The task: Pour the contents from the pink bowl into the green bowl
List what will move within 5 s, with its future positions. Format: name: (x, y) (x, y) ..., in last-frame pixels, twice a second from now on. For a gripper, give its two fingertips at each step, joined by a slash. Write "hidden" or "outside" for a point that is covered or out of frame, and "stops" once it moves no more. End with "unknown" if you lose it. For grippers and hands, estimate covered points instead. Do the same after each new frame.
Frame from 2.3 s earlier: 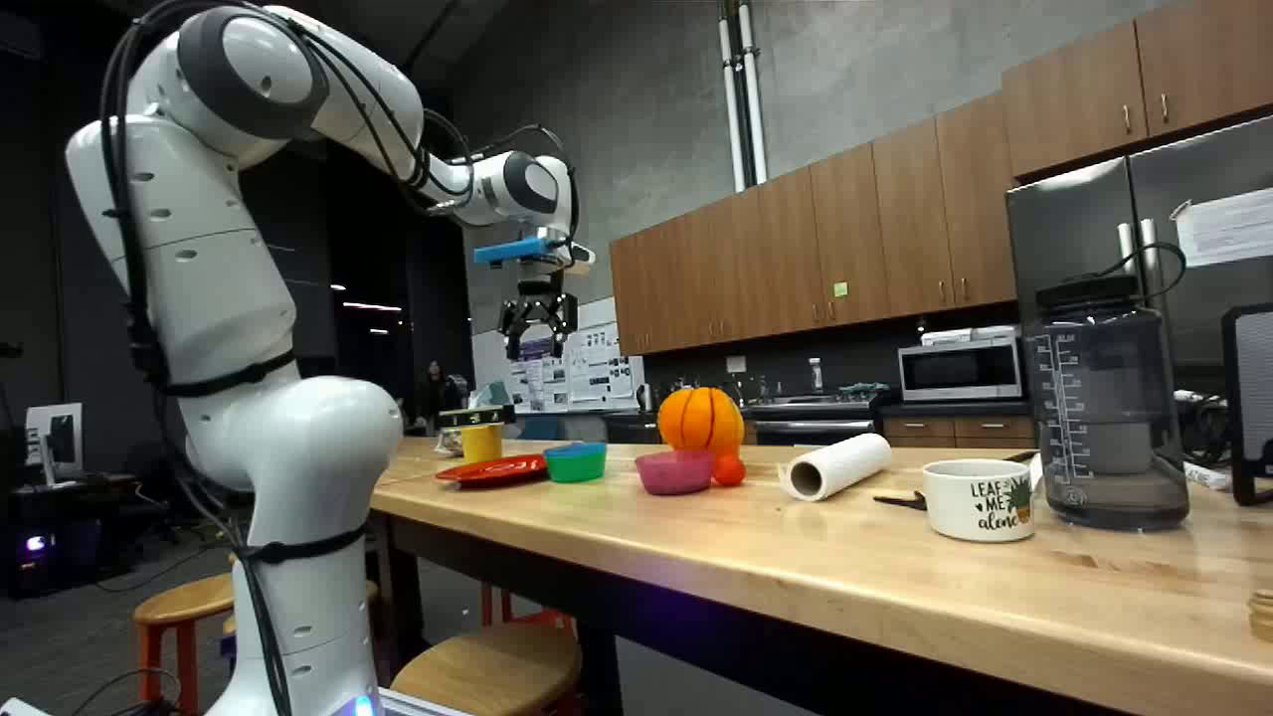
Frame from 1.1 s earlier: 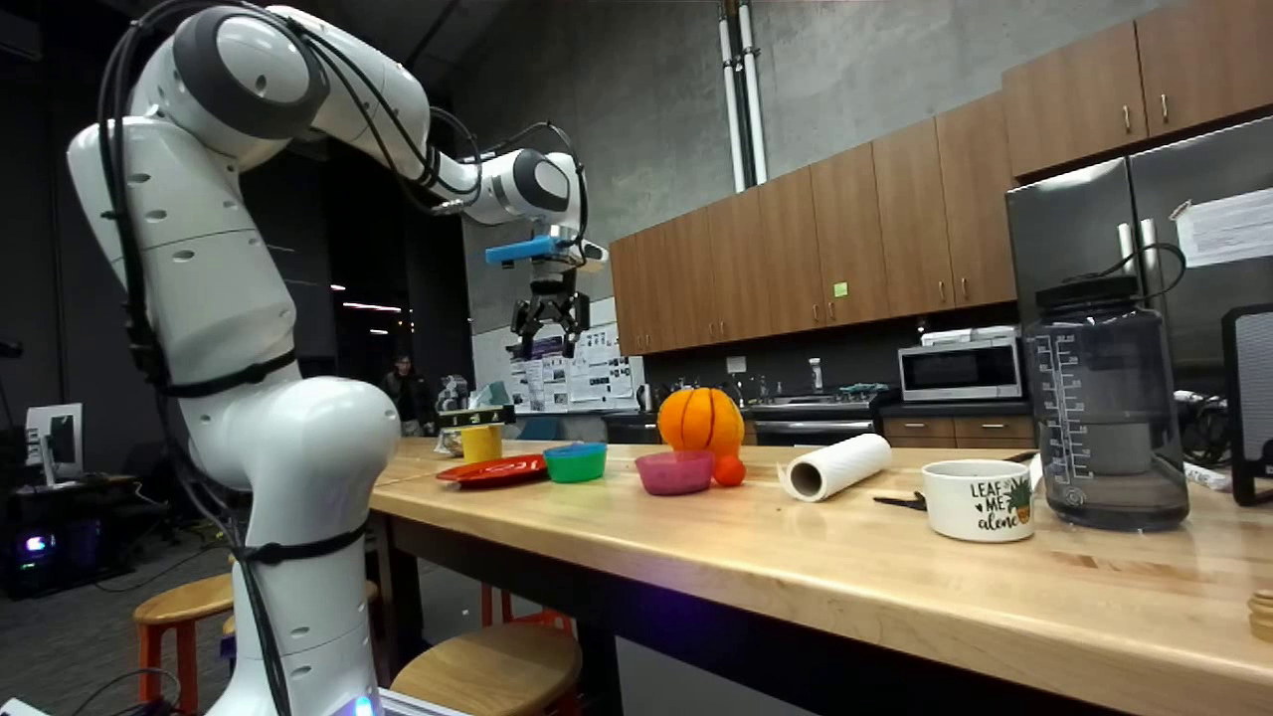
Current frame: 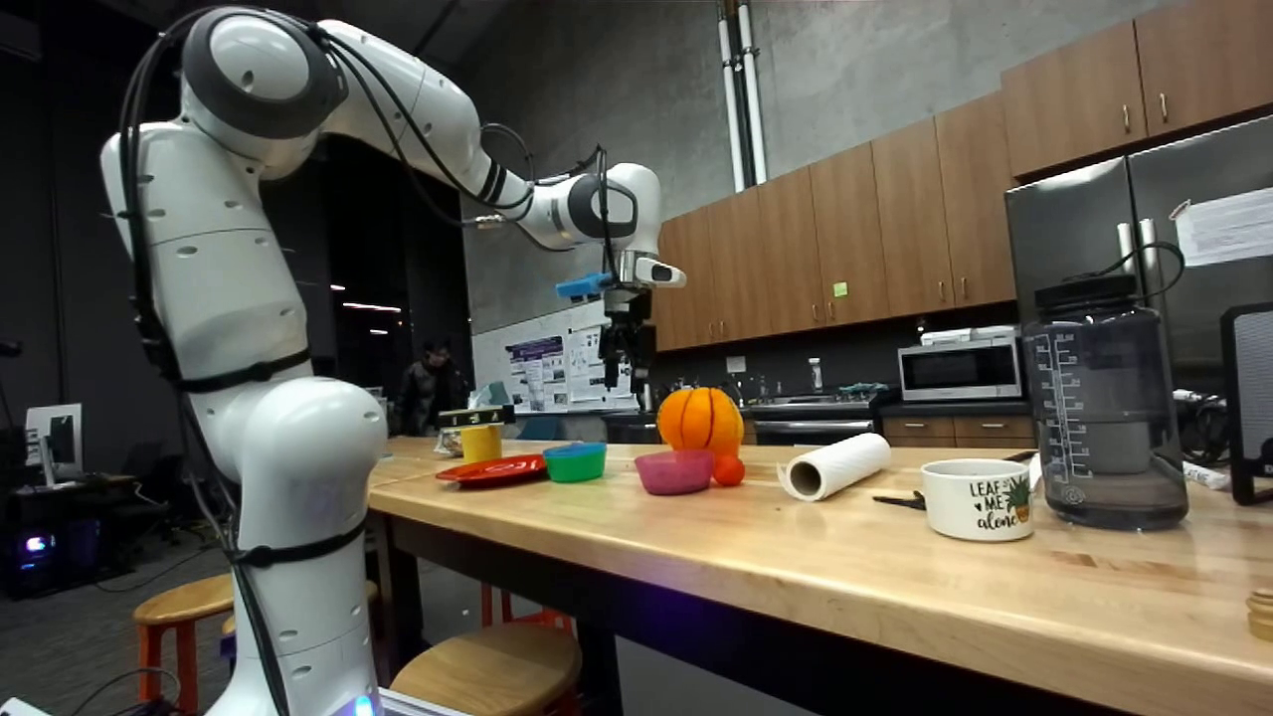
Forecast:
pink bowl: (674, 471) (674, 471) (674, 471) (674, 471) (674, 471) (667, 473) (659, 470) (639, 465) stops
gripper: (636, 394)/(611, 388) (648, 411)/(630, 403) (660, 435)/(651, 427) (660, 456)/(663, 448) (656, 470)/(661, 466) (657, 472)/(658, 471) (655, 464)/(656, 464) (640, 452)/(640, 452) (623, 426)/(622, 426) (620, 421)/(614, 421) (637, 439)/(624, 436)

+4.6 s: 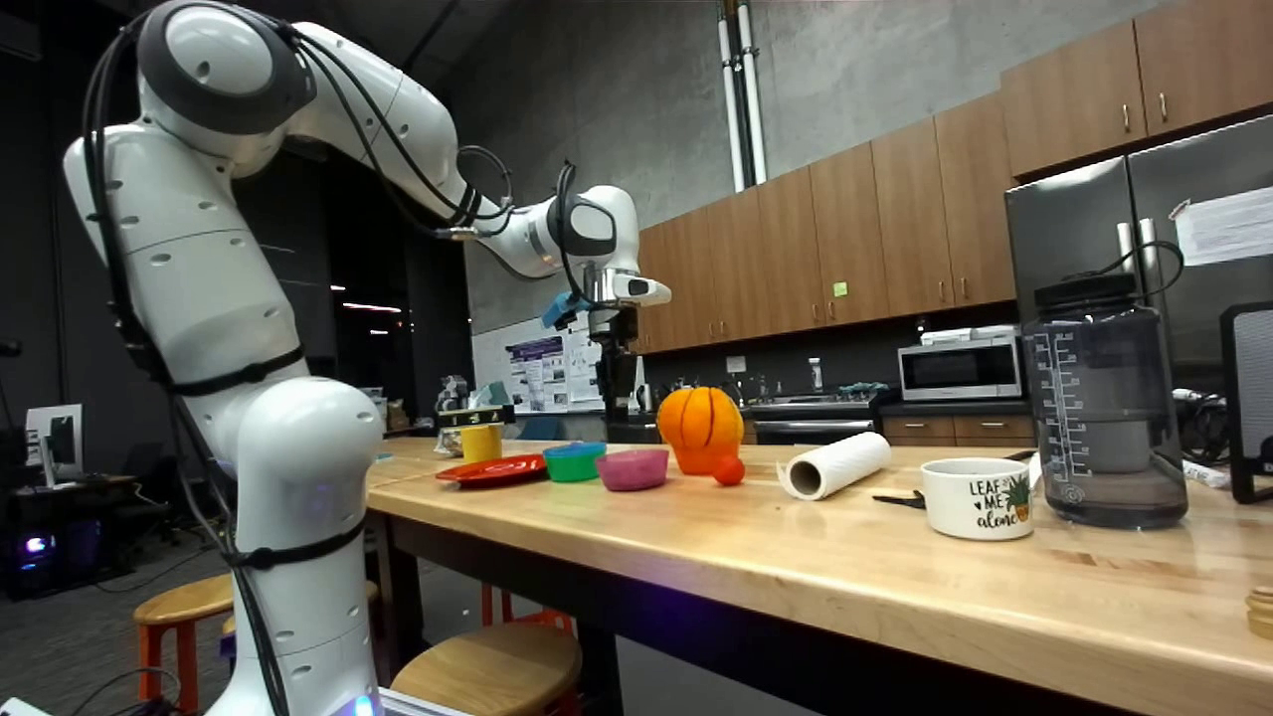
pink bowl: (633, 469) (632, 469) (631, 469) (631, 469) (632, 464) (631, 455) (623, 431) (611, 405) (597, 396) stops
gripper: (621, 424)/(614, 424) (641, 443)/(627, 439) (652, 466)/(639, 458) (655, 481)/(647, 475) (650, 480)/(648, 479) (639, 464)/(639, 463) (634, 431)/(633, 431) (629, 400)/(628, 400) (616, 390)/(615, 391) stops

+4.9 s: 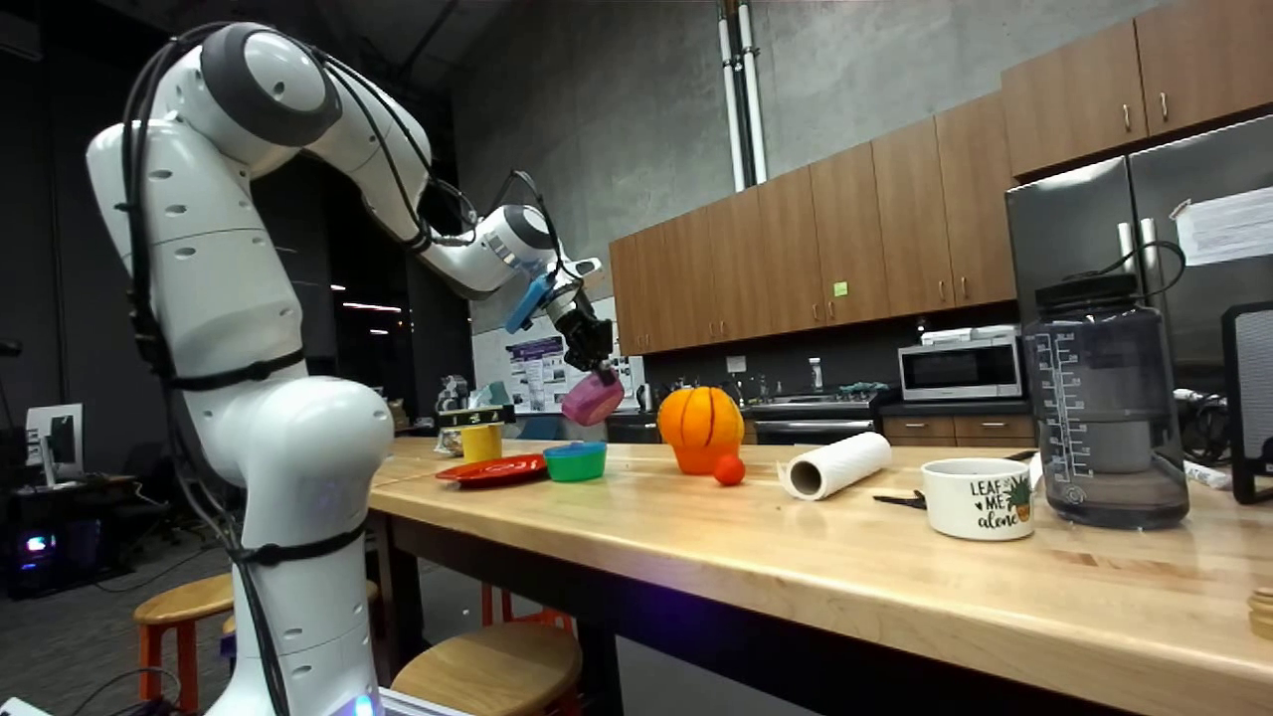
gripper: (612, 384)/(611, 385) (621, 385)/(620, 386) (619, 384)/(618, 385) (614, 380)/(613, 382) (606, 381)/(606, 383) (599, 384)/(598, 386) (601, 375)/(601, 377) (600, 369)/(600, 370) (594, 367)/(594, 369) (585, 363)/(585, 365) (577, 359)/(577, 361)

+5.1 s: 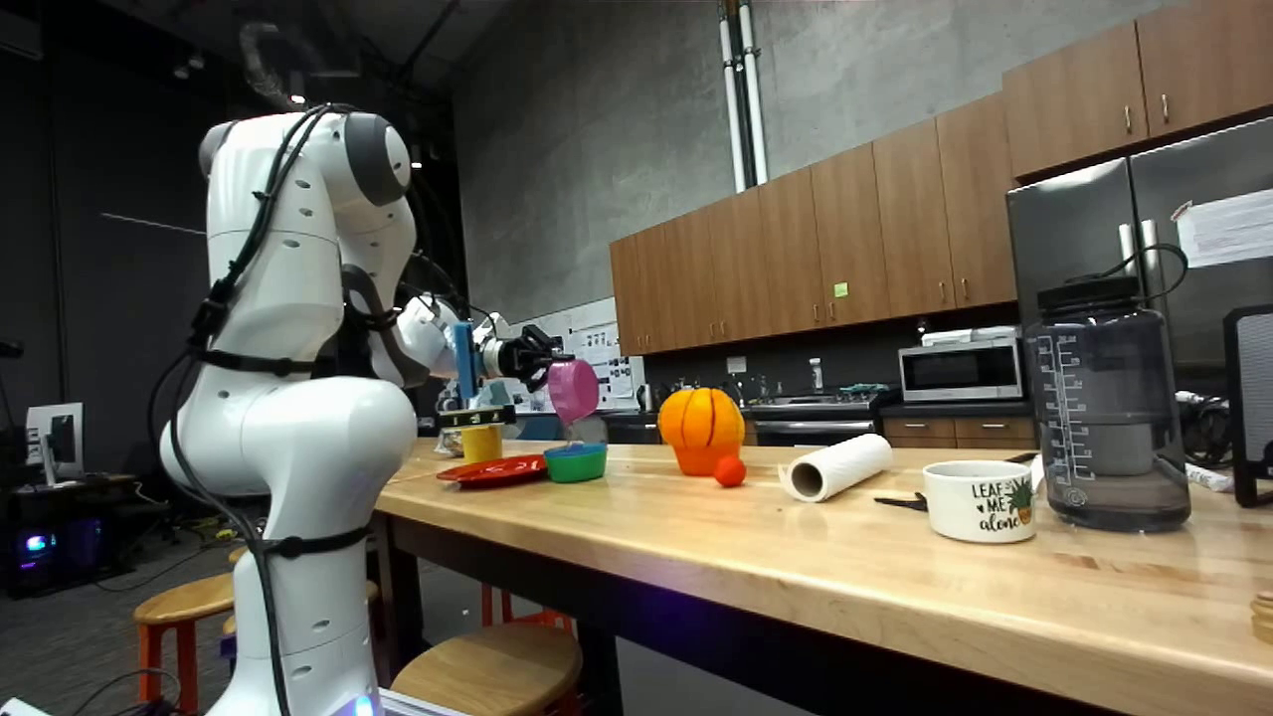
pink bowl: (571, 388) (566, 385) (562, 388) (562, 395) (565, 394) (568, 399) (572, 410) (582, 422) (589, 436) (594, 451) (598, 465)
gripper: (574, 357)/(574, 359) (566, 351)/(566, 353) (560, 356)/(560, 358) (565, 362)/(565, 364) (575, 365)/(574, 366) (585, 376)/(584, 377) (589, 403)/(588, 403) (598, 419)/(597, 419) (605, 436)/(604, 436) (609, 453)/(608, 452) (611, 463)/(609, 462)

